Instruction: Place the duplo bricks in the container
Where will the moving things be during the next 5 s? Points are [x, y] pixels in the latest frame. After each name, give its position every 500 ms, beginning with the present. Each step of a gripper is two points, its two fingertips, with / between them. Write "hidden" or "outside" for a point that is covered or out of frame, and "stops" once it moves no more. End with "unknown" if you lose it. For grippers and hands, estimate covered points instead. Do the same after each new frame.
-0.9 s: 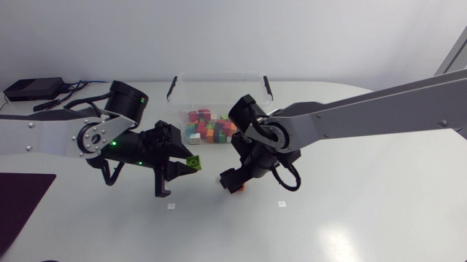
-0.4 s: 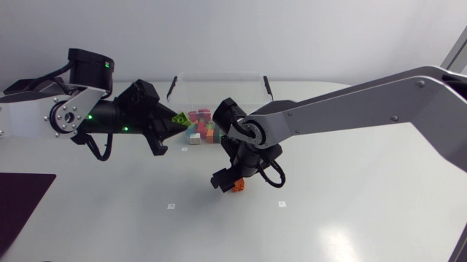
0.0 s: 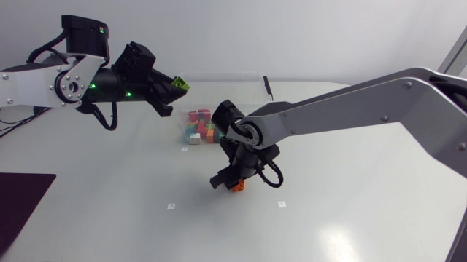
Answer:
lime green duplo brick: [180, 84] [197, 79] [212, 124] [213, 124] [213, 124] [213, 124] [213, 124] [213, 124] [213, 124] [213, 124] [208, 124]
orange duplo brick: [238, 185] [247, 178] [263, 151] [264, 116] [260, 99] [252, 92] [243, 86] [244, 120] [247, 126] stops
orange duplo brick: hidden [229, 176] [229, 176] [229, 176] [226, 177] [222, 177] [217, 178] [208, 141] [205, 87] [207, 82] [213, 113]
robot's left gripper: [180, 88]/[187, 95] [196, 82]/[203, 88] [193, 84]/[211, 100] [209, 127]/[216, 156] [227, 163]/[226, 191] [231, 179]/[230, 194] [221, 182]/[220, 189] [206, 144]/[206, 152] [203, 81]/[207, 88] [203, 66]/[209, 71] [198, 68]/[218, 83]
robot's right gripper: [231, 188]/[244, 181] [243, 179]/[252, 175] [258, 151]/[268, 148] [261, 111]/[272, 109] [256, 86]/[267, 85] [248, 82]/[258, 81] [238, 84]/[248, 83] [231, 85]/[255, 83] [250, 89]/[279, 85] [262, 118]/[292, 110] [274, 124]/[305, 113]

